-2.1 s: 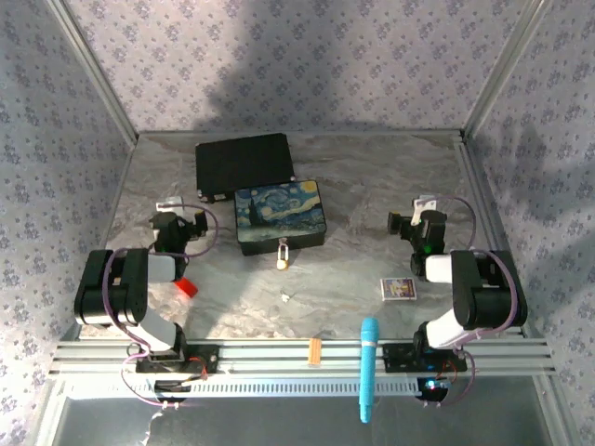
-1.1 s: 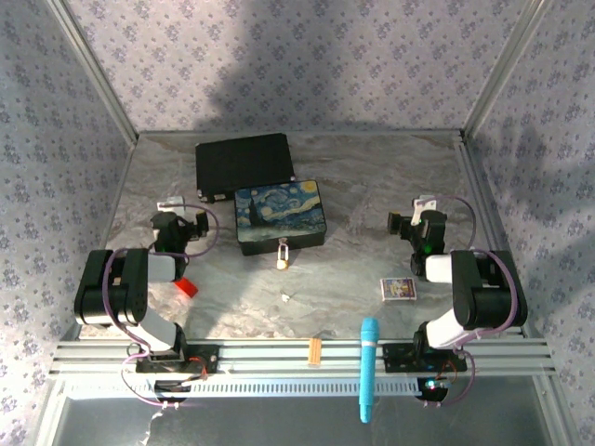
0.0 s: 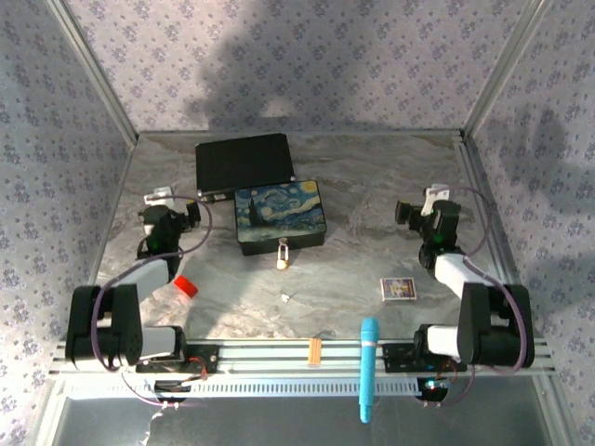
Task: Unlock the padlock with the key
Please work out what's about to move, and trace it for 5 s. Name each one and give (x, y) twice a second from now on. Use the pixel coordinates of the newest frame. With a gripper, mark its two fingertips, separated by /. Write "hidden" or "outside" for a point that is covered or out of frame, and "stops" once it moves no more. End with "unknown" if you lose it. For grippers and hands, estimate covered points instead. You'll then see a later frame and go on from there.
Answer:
small silver key: (284, 296) (284, 296) hidden hidden hidden hidden hidden hidden hidden hidden (297, 256)
robot's left gripper: (155, 209)/(188, 203) (170, 217)/(193, 198) (229, 255)/(253, 243) (243, 275)/(268, 265) (240, 279)/(266, 269) (240, 281)/(265, 269) (243, 283)/(265, 270) (260, 276)/(271, 265) (270, 273)/(274, 267) (273, 267)/(273, 267) (282, 249)/(282, 249)
robot's right gripper: (405, 202)/(438, 205) (390, 196)/(421, 200) (328, 246)/(354, 244) (288, 295)/(306, 291) (282, 298)/(294, 296) (285, 299)/(293, 298) (288, 297)/(288, 297) (287, 292)/(288, 292) (282, 277)/(282, 277) (278, 273)/(285, 274) (301, 251)/(314, 244)

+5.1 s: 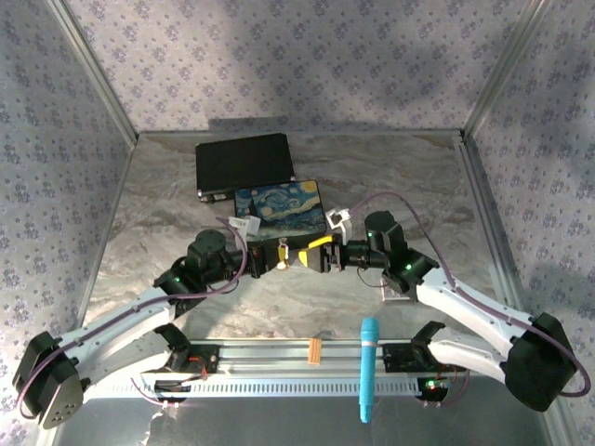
small silver key: (297, 256) (285, 253) (283, 249) (281, 248) (292, 245) (310, 251) (318, 257) (316, 259) (314, 262) (311, 266) (291, 272)
robot's left gripper: (285, 252)/(285, 252) (287, 247)/(287, 247) (284, 241)/(284, 241) (283, 237)/(283, 237) (269, 236)/(283, 237) (268, 258)/(285, 257) (275, 262)/(289, 263) (283, 260)/(291, 261) (287, 258)/(293, 259) (283, 260)/(285, 260) (277, 260)/(280, 259)
robot's right gripper: (300, 254)/(310, 247) (289, 258)/(292, 253) (286, 251)/(288, 249) (286, 248)/(286, 248) (293, 245)/(293, 245) (319, 257)/(320, 257) (322, 260)/(322, 260) (322, 261)/(323, 261) (319, 264)/(320, 264) (316, 270)/(316, 270) (294, 276)/(294, 276)

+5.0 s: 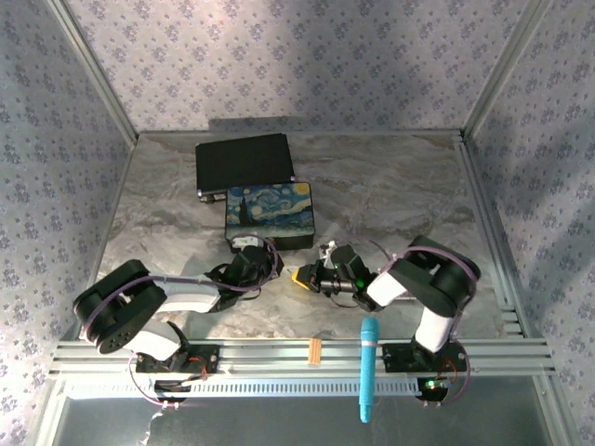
small silver key: (291, 272) (285, 270) (283, 269) (279, 266) (276, 265) (276, 264) (278, 265) (283, 264) (286, 261) (291, 258) (295, 260)
robot's left gripper: (278, 260)/(280, 259) (276, 258)/(278, 257) (276, 258)/(277, 257) (271, 256)/(273, 254) (270, 254)/(271, 253) (270, 254)/(272, 252) (273, 254)/(274, 253) (275, 253)/(277, 252) (281, 251)/(283, 250) (285, 250)/(287, 249) (289, 253)/(290, 252)
robot's right gripper: (294, 276)/(294, 276) (288, 273)/(288, 273) (287, 270)/(288, 270) (282, 267)/(282, 268) (278, 265)/(278, 266) (279, 265)/(279, 265) (282, 265)/(282, 265) (286, 263)/(286, 264) (290, 261)/(290, 261) (295, 258)/(295, 258) (297, 257)/(297, 257)

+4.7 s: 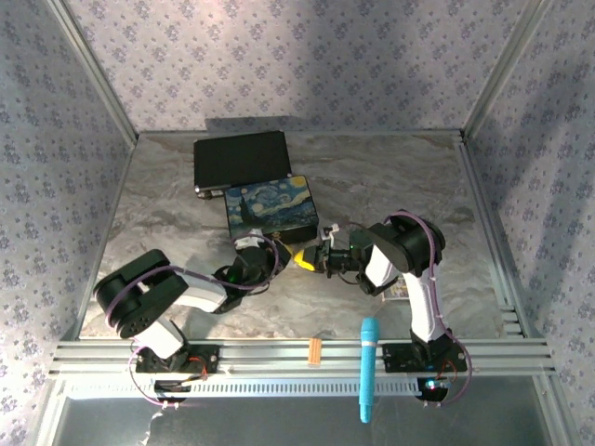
Starry Night tin box: (271, 212) (273, 215) (275, 217) (278, 220) (277, 222) stops
small silver key: (294, 257) (296, 261) (296, 264) (296, 268) (295, 273) (295, 274) (294, 276) (295, 275) (296, 275) (295, 277) (291, 282)
robot's left gripper: (289, 253)/(290, 251) (290, 257)/(292, 255) (289, 257)/(291, 256) (291, 263)/(292, 262) (289, 266)/(291, 265) (290, 266)/(291, 265) (291, 267)/(292, 266) (292, 268)/(293, 267) (292, 268)/(293, 267) (291, 270)/(292, 269) (287, 273)/(288, 272)
robot's right gripper: (296, 257)/(296, 257) (298, 260)/(298, 260) (297, 260)/(298, 262) (308, 261)/(315, 267) (313, 266)/(335, 255) (301, 283)/(312, 272) (293, 280)/(299, 273) (297, 277)/(299, 276) (300, 274)/(305, 270) (300, 269)/(309, 263) (310, 226)/(335, 225)

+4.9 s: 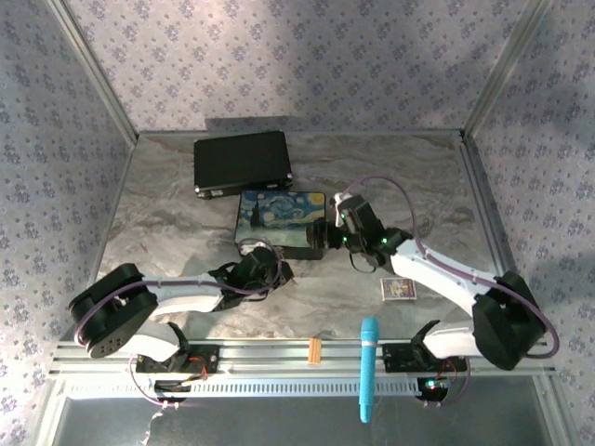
brass padlock: (284, 267) hidden hidden hidden hidden hidden hidden hidden (266, 268) hidden hidden
small silver key: (293, 281) (282, 286) hidden hidden hidden hidden hidden hidden (259, 280) (259, 280) hidden
robot's left gripper: (288, 273)/(290, 271) (276, 274)/(278, 273) (269, 271)/(273, 271) (264, 274)/(270, 274) (258, 273)/(266, 274) (260, 273)/(267, 275) (254, 271)/(282, 278) (246, 258)/(280, 257) (227, 262)/(253, 249) (220, 260)/(244, 244) (219, 262)/(243, 247)
robot's right gripper: (310, 232)/(335, 229) (311, 227)/(331, 226) (306, 226)/(326, 225) (305, 225)/(324, 225) (305, 225)/(323, 225) (305, 225)/(323, 225) (305, 225)/(324, 225) (302, 218)/(331, 216) (280, 260)/(307, 249) (260, 272)/(277, 265) (260, 272)/(272, 267)

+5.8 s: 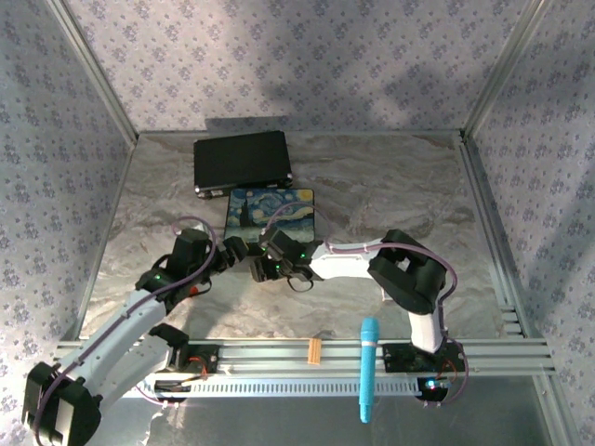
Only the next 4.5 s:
Starry Night tin box: (270, 222) (270, 221) (276, 220) (282, 219) (287, 216) (292, 212) (295, 209) (294, 207) (292, 206) (287, 207)
brass padlock: hidden hidden hidden (284, 266) (289, 261) (294, 256) (299, 251) (305, 247) (312, 248) (318, 267)
small silver key: hidden hidden hidden (279, 280) (283, 274) (287, 266) (293, 260) (301, 255) (309, 256) (313, 276)
robot's left gripper: (216, 262)/(241, 246) (215, 262)/(240, 246) (218, 237)/(251, 238) (255, 234)/(273, 256) (266, 231)/(272, 242) (272, 231)/(277, 240) (278, 231)/(283, 239) (278, 231)/(283, 239) (276, 230)/(282, 239) (265, 227)/(277, 242)
robot's right gripper: (257, 270)/(273, 265) (262, 267)/(270, 266) (275, 268)/(278, 268) (282, 267)/(284, 267) (287, 259)/(288, 259) (293, 252)/(294, 253) (299, 244)/(300, 245) (311, 237)/(312, 237) (311, 245)/(312, 246) (321, 269)/(322, 269)

